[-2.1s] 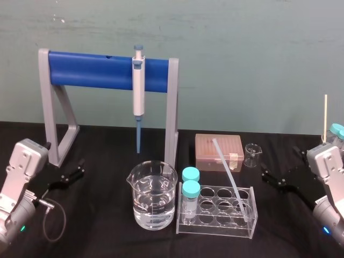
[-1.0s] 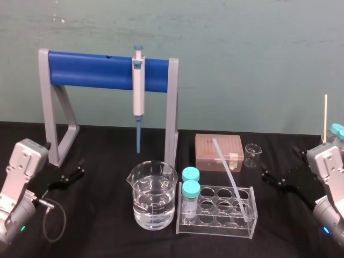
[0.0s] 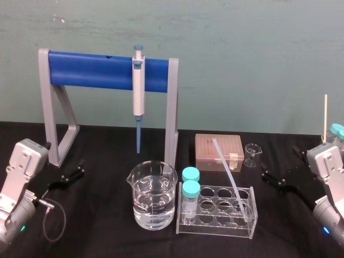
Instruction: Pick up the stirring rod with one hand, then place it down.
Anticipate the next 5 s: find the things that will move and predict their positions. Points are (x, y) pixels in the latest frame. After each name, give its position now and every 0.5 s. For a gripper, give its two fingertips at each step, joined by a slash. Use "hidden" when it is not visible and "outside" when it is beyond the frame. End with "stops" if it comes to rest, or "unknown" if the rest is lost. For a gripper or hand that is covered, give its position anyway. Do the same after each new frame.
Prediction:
robot's right gripper: (262, 163)/(292, 148) (258, 145)/(290, 130) (225, 150)/(254, 128) (214, 152)/(238, 133) (215, 153)/(238, 136) (208, 156)/(230, 139) (207, 157)/(229, 141) (207, 157)/(228, 141) (212, 153)/(223, 144) (218, 150)/(220, 149) (219, 149)/(221, 148)

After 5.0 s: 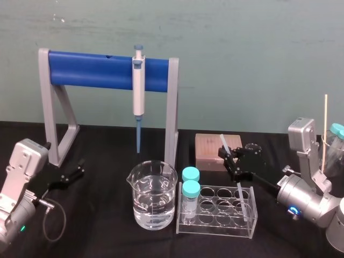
translucent white stirring rod: (235, 177) (234, 162) (243, 145) (255, 139) (259, 140) stops
robot's right gripper: (219, 149)/(221, 148) (220, 133)/(222, 132) (229, 117)/(231, 115) (245, 111)/(248, 109) (252, 112)/(254, 110) stops

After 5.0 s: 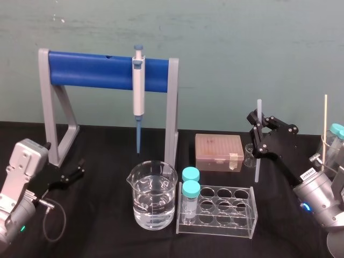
translucent white stirring rod: (259, 141) (259, 141) (259, 141) (259, 141) (258, 141) (251, 146) (239, 154) (236, 161) (235, 170) (235, 170) (233, 176)
robot's right gripper: (251, 112)/(254, 110) (251, 112)/(254, 110) (251, 112)/(254, 110) (251, 112)/(254, 110) (251, 112)/(254, 110) (237, 120)/(240, 118) (228, 127)/(231, 125) (225, 133)/(227, 132) (221, 143)/(223, 141) (221, 144)/(224, 142) (218, 144)/(225, 139)

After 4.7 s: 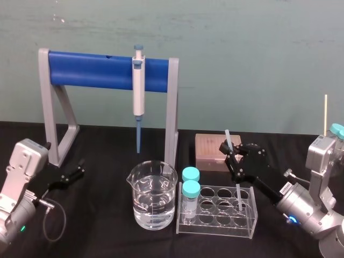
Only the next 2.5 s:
translucent white stirring rod: (235, 170) (231, 180) stops
robot's right gripper: (221, 144)/(224, 142) (215, 145)/(226, 136) (210, 150)/(231, 133) (212, 145)/(236, 126) (236, 125)/(266, 112) (256, 142)/(284, 138)

